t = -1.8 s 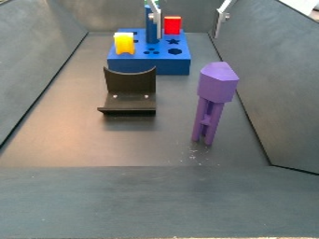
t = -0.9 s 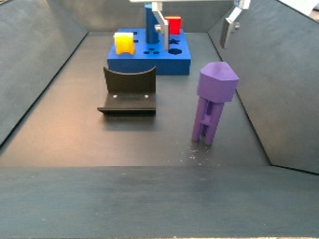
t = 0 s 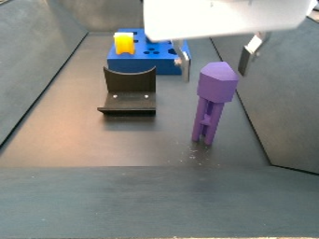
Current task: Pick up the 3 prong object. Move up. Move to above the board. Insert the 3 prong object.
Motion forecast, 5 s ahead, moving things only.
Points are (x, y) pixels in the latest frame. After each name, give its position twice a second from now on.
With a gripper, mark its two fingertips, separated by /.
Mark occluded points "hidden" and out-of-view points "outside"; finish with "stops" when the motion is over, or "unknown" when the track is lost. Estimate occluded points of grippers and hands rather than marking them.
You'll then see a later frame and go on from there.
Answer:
purple three-prong peg: (213, 100) (216, 99) (220, 99) (222, 94) (223, 68) (217, 34) (201, 6) (192, 1) hidden hidden hidden
gripper: (189, 79)/(238, 74) (201, 87)/(232, 84) (207, 86)/(230, 84) (210, 80)/(233, 77) (215, 56)/(239, 54) (205, 7)/(236, 5) outside outside outside outside outside

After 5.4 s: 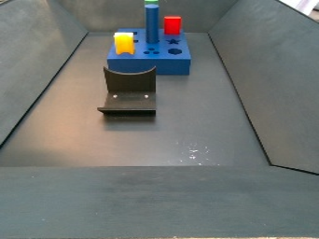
purple three-prong peg: hidden hidden hidden hidden (161, 5) (157, 12) (152, 17) (150, 20) (150, 22) (150, 23) (149, 20)
gripper: outside outside outside outside outside outside outside (140, 2)/outside (140, 5)/(151, 1) (142, 6)/(153, 2) outside

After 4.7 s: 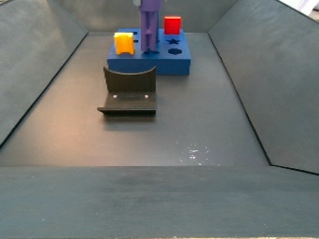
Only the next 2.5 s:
gripper: (141, 2)/outside outside (144, 2)/outside (144, 5)/(156, 2) (143, 6)/(155, 3) (140, 17)/(154, 15)

